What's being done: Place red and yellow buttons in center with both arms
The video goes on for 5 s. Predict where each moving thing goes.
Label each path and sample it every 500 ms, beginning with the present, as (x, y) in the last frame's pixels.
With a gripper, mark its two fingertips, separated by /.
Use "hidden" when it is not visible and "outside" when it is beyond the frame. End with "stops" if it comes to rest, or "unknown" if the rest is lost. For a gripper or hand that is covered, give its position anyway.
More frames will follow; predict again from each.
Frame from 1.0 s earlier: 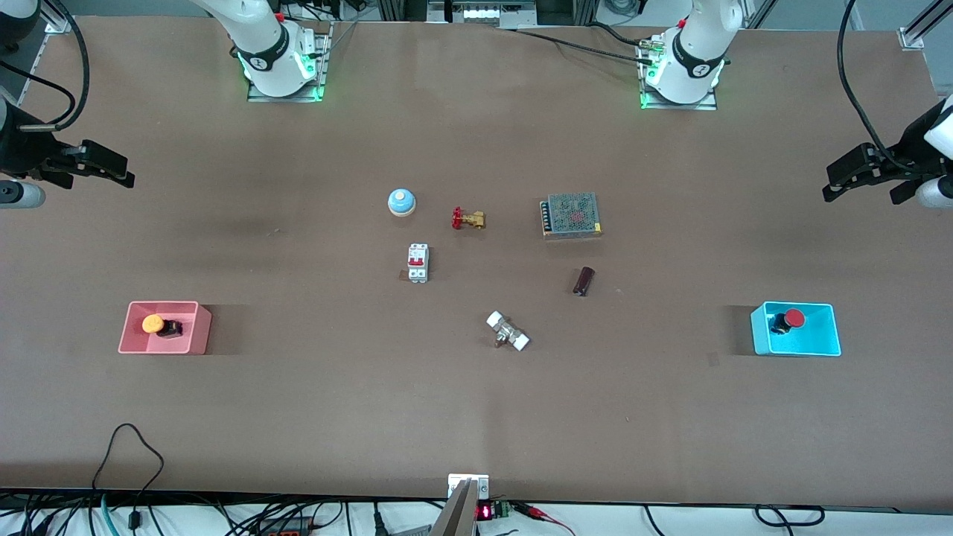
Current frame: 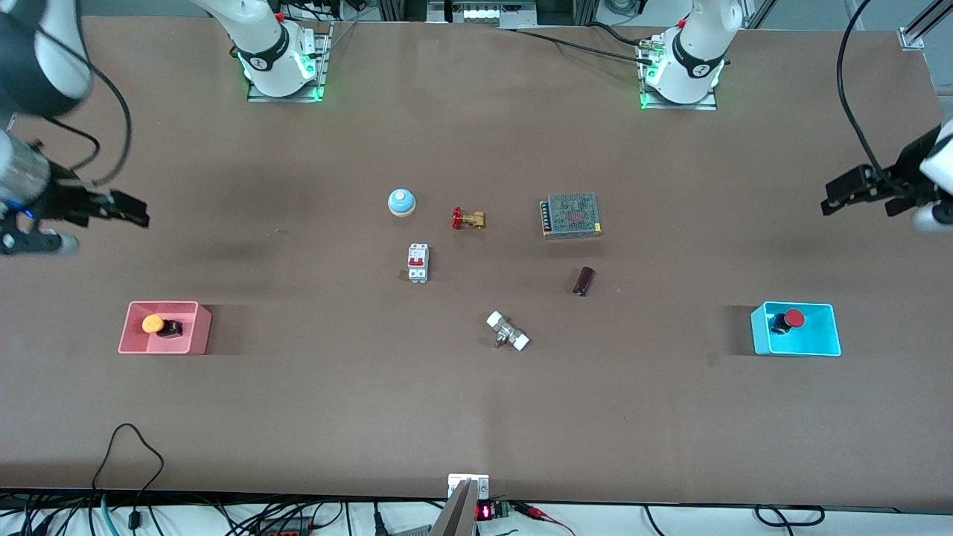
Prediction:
yellow push button: (161, 326) (161, 326) (161, 326) (161, 326) (161, 326) (161, 326) (161, 326) (158, 329) (148, 330) (210, 316) (280, 300)
red push button: (788, 320) (788, 320) (788, 320) (788, 320) (788, 320) (788, 320) (815, 330) (799, 323) (722, 313) (694, 310) (671, 307)
robot's left gripper: (825, 209)/(884, 211) (819, 268)/(873, 267) (796, 306)/(844, 306) (780, 319)/(823, 319) (781, 318)/(813, 318) (786, 319)/(805, 319) (814, 330)/(835, 330) (804, 317)/(826, 316) (720, 310)/(739, 308) (663, 306)/(682, 303) (654, 303)/(672, 299)
robot's right gripper: (88, 222)/(144, 223) (118, 276)/(169, 278) (117, 302)/(165, 305) (126, 319)/(170, 320) (139, 321)/(181, 322) (138, 325)/(180, 325) (145, 325)/(180, 326) (155, 327)/(173, 327) (143, 329)/(163, 329) (155, 308)/(177, 305) (273, 297)/(294, 294)

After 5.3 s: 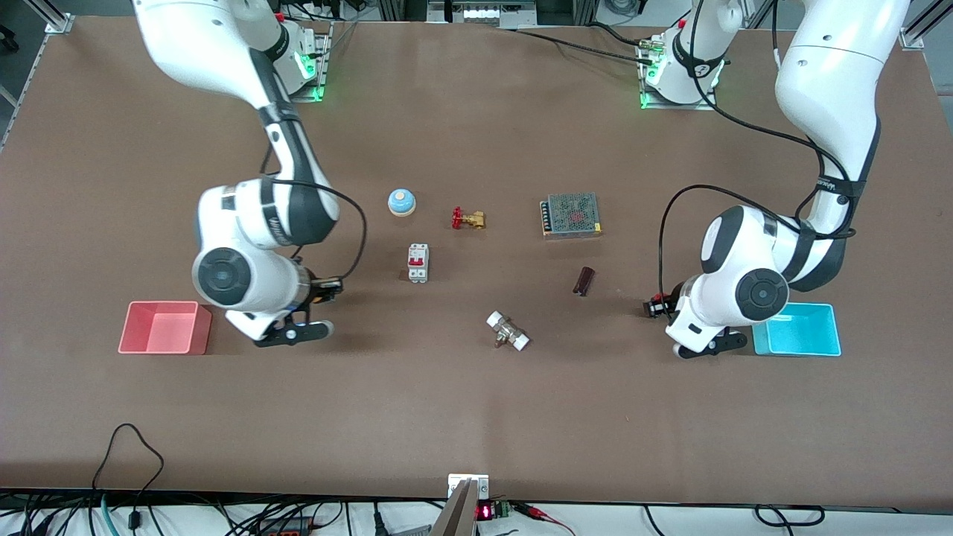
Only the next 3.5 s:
yellow push button: (322, 290) (353, 293) stops
robot's left gripper: (651, 306)/(678, 301) (678, 320)/(720, 309) (700, 319)/(745, 308) (745, 294)/(797, 287) (797, 249)/(856, 244) (835, 227)/(898, 224) (827, 203)/(890, 201) (831, 196)/(894, 194)
robot's right gripper: (309, 293)/(329, 290) (339, 296)/(357, 296) (342, 295)/(366, 295) (328, 295)/(369, 297) (288, 272)/(335, 275) (223, 256)/(273, 260) (108, 244)/(161, 246) (68, 215)/(127, 214)

